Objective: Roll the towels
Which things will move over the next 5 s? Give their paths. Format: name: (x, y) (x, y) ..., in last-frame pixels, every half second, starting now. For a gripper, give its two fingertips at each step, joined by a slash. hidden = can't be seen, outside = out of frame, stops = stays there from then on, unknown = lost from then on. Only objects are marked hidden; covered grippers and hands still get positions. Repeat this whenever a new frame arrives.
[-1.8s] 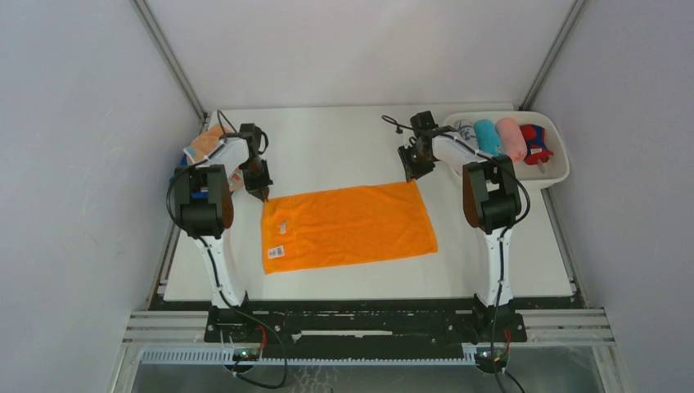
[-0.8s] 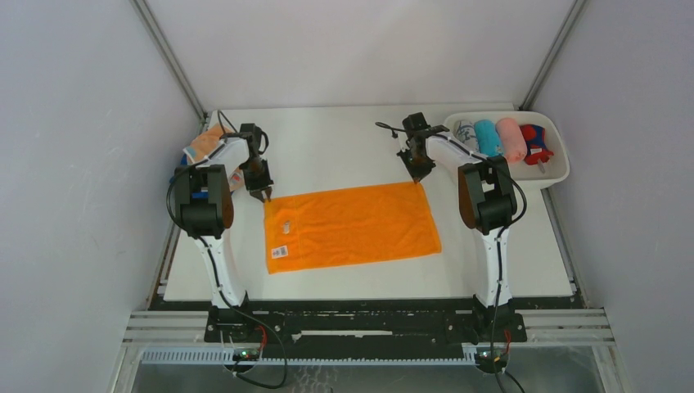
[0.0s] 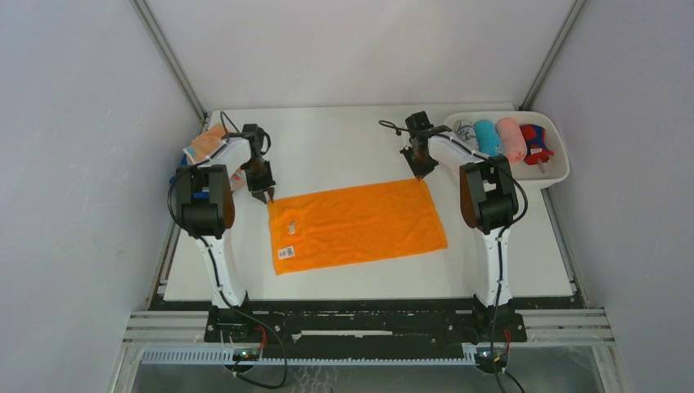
orange towel: (355, 225) (359, 224) (363, 223) (364, 220) (361, 212) (359, 203) stops
robot's left gripper: (267, 202)/(272, 201) (272, 202)/(276, 201) (277, 201)/(281, 200) (281, 199)/(281, 199) (276, 185)/(276, 185) (269, 183)/(269, 183) (273, 205)/(273, 205) (280, 225)/(280, 225) (286, 234)/(286, 234) (286, 232)/(286, 232) (278, 234)/(288, 228)
robot's right gripper: (421, 177)/(422, 177) (425, 175)/(426, 175) (428, 175)/(429, 174) (429, 175)/(430, 175) (430, 168)/(431, 168) (435, 158)/(435, 158) (444, 176)/(444, 176) (450, 183)/(451, 183) (453, 195)/(454, 195) (454, 200)/(455, 200) (458, 197)/(467, 199)

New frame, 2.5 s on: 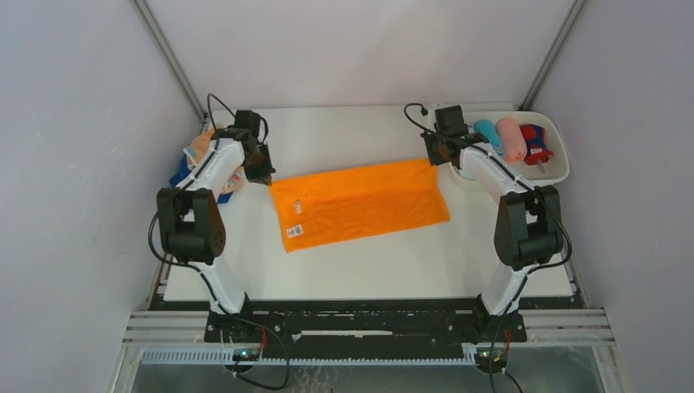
robot's left gripper: (269, 183)/(269, 183) (273, 205)/(273, 205) (280, 225)/(280, 225) (286, 234)/(286, 234) (286, 232)/(286, 232) (278, 234)/(288, 228) (280, 236)/(292, 228) (278, 226)/(290, 218) (283, 223)/(289, 219) (285, 212)/(286, 212) (276, 212)/(279, 210)
robot's right gripper: (435, 158)/(435, 158) (443, 176)/(444, 176) (450, 183)/(451, 183) (453, 195)/(454, 195) (454, 200)/(455, 200) (458, 198)/(467, 199) (445, 201)/(454, 202) (448, 206)/(456, 209) (444, 209)/(450, 211) stops

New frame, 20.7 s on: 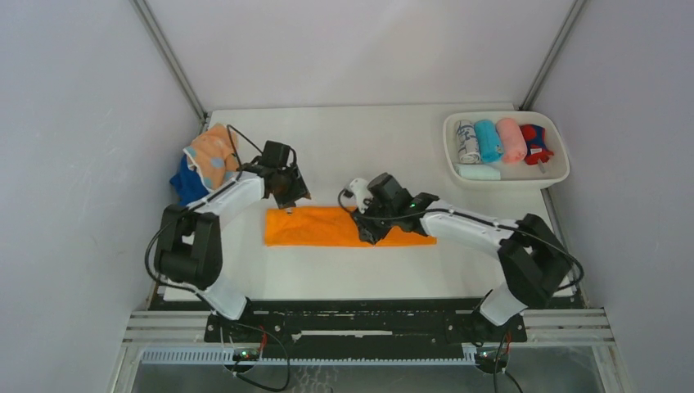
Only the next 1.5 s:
robot's left gripper: (296, 204)/(309, 197) (276, 224)/(289, 216) (263, 229)/(281, 218) (252, 231)/(272, 220)
robot's right gripper: (362, 237)/(367, 231) (425, 219)/(439, 218) (426, 226)/(438, 226) (433, 226)/(436, 226)

